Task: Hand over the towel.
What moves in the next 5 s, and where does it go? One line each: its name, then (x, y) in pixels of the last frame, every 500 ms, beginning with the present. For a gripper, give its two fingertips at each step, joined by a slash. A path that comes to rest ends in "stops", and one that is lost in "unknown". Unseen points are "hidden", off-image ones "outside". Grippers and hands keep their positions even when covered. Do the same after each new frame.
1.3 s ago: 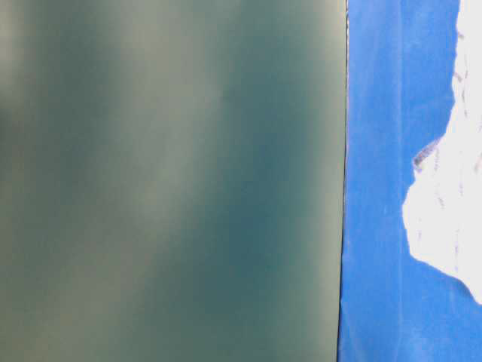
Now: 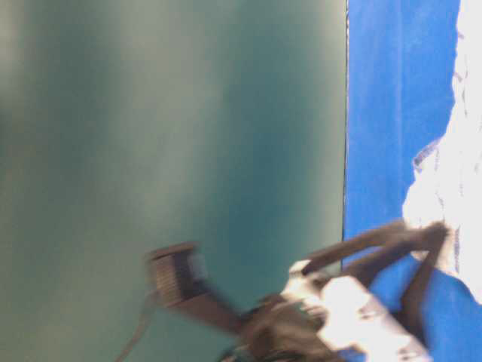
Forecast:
white towel with blue stripes: (458, 177) (461, 166) (397, 170) (178, 162) (147, 188) (148, 192) (162, 254) (163, 252) (164, 250) (163, 246) (176, 231)
left gripper: (444, 227)/(410, 223) (477, 223)/(458, 217) (393, 215)/(386, 212) (133, 223)/(129, 220) (106, 239)/(103, 236) (105, 239)/(102, 236) (105, 241)/(102, 238) (110, 241)/(107, 238) (114, 242)/(114, 239) (102, 283)/(106, 279) (73, 345)/(80, 344)
right gripper: outside outside outside outside outside (141, 109)/(151, 114) (167, 246)/(172, 237) (171, 244)/(175, 238) (175, 242)/(178, 239) (174, 233)/(177, 230) (185, 214)/(188, 211)

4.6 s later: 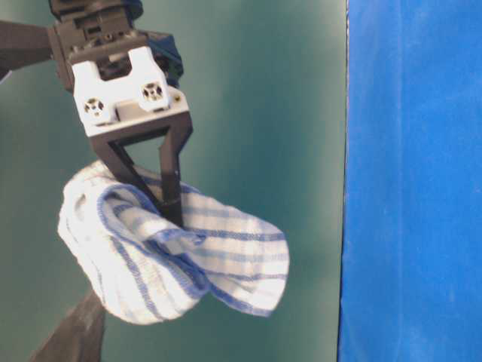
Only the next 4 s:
white towel with blue stripes: (163, 244) (179, 228) (374, 232) (444, 235) (444, 240) (441, 249) stops
left gripper: (99, 294)/(103, 290) (66, 359)/(74, 360) (75, 354)/(84, 356) (82, 354)/(92, 357) (84, 353)/(95, 357) (87, 354)/(97, 357) (87, 354)/(97, 357) outside outside
right gripper: (174, 231)/(177, 228) (188, 209)/(191, 206) (390, 214)/(392, 210) (480, 213)/(480, 210) (480, 215)/(480, 207) (258, 189)/(267, 184) (82, 130)/(102, 134) (89, 114)/(109, 120) outside

